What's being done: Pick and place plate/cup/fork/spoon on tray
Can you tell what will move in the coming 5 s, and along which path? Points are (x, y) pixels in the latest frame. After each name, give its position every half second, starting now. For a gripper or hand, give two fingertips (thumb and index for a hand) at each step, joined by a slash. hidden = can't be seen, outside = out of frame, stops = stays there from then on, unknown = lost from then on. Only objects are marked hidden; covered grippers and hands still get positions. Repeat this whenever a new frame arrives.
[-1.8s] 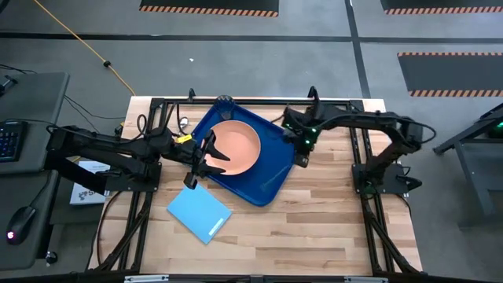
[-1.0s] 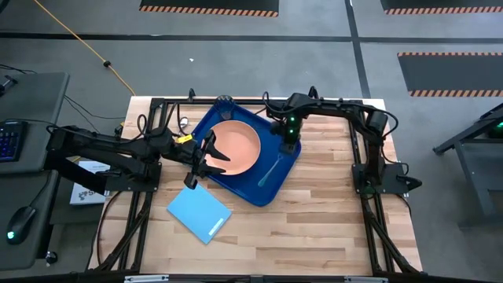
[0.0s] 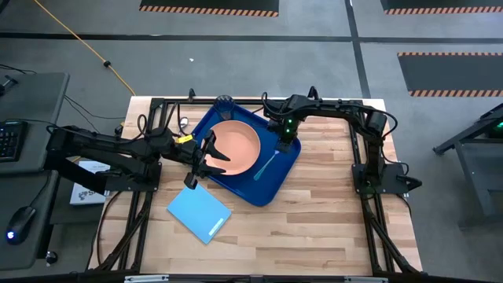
robot's left gripper: (230, 161)/(226, 171) (230, 161)/(227, 171) (230, 161)/(227, 171) (230, 161)/(227, 171) (231, 161)/(227, 171) (227, 161)/(223, 171) (190, 118)/(197, 122) (175, 124)/(183, 126) (177, 128)/(184, 130) (176, 127)/(182, 127) (179, 127)/(179, 127)
robot's right gripper: (285, 145)/(286, 144) (283, 145)/(284, 143) (280, 146)/(281, 143) (282, 146)/(285, 140) (285, 143)/(288, 136) (274, 149)/(275, 141) (272, 135)/(273, 126) stops

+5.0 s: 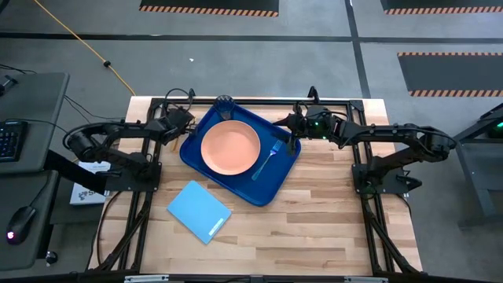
spoon with orange handle: (179, 134) (178, 133) (180, 124) (200, 130) (228, 141) (239, 143) (239, 145) (240, 146) (248, 144) (269, 154) (277, 161)
robot's left gripper: (179, 127)/(179, 127) (180, 126)/(180, 126) (184, 119)/(184, 119) (201, 124)/(201, 124) (230, 136)/(230, 136) (243, 138)/(243, 138) (246, 142)/(246, 142) (244, 142)/(244, 142) (238, 133)/(239, 135) (223, 126)/(225, 130) (223, 128)/(225, 132)
robot's right gripper: (271, 134)/(273, 124) (271, 134)/(273, 125) (271, 134)/(273, 125) (269, 138)/(270, 128) (264, 144)/(264, 133) (257, 135)/(258, 124) (244, 142)/(244, 131) (244, 139)/(244, 134) (250, 132)/(250, 132) (274, 141)/(274, 141) (281, 150)/(281, 150)

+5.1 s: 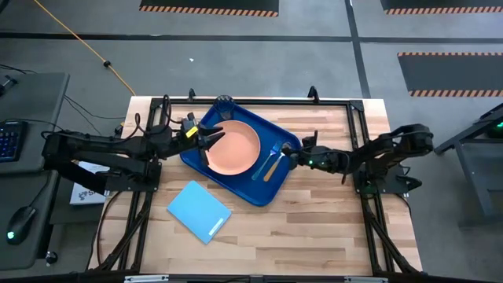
robot's left gripper: (223, 128)/(225, 132) (223, 129)/(225, 133) (223, 129)/(225, 133) (223, 129)/(225, 133) (223, 129)/(225, 133) (223, 129)/(225, 133) (223, 129)/(225, 133) (224, 129)/(225, 134) (224, 129)/(225, 133) (223, 130)/(224, 134) (217, 142)/(217, 145)
robot's right gripper: (282, 151)/(282, 151) (283, 155)/(283, 155) (285, 157)/(288, 156) (286, 154)/(289, 153) (284, 152)/(288, 151) (285, 152)/(289, 150) (280, 150)/(283, 148) (276, 144)/(277, 144) (281, 145)/(281, 145) (278, 140)/(278, 140) (285, 144)/(285, 144)

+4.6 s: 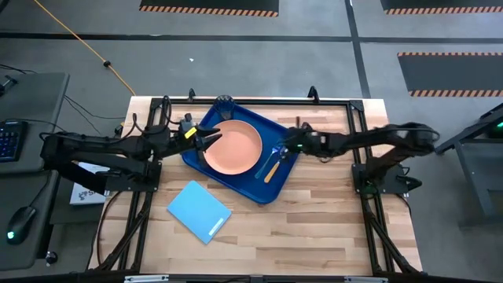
robot's left gripper: (221, 130)/(222, 134) (214, 147)/(215, 148) (201, 150)/(201, 150) (201, 152)/(201, 152) (201, 152)/(201, 152) (201, 152)/(201, 152) (201, 152)/(201, 152) (201, 152)/(201, 152) (199, 149)/(199, 149) stops
robot's right gripper: (281, 140)/(281, 140) (285, 145)/(285, 145) (285, 148)/(285, 148) (298, 148)/(298, 148) (309, 154)/(309, 154) (312, 162)/(312, 162) stops

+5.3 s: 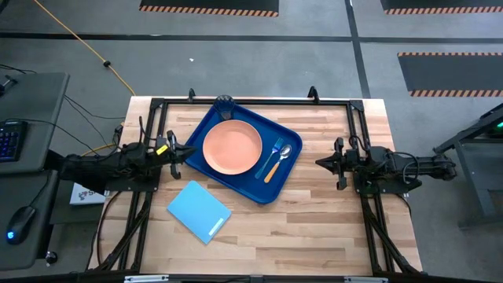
human hand: outside outside outside outside (0, 244)/(8, 230) (0, 234)/(3, 219) (0, 230)/(8, 216) (0, 228)/(12, 216) (0, 224)/(16, 210) stops

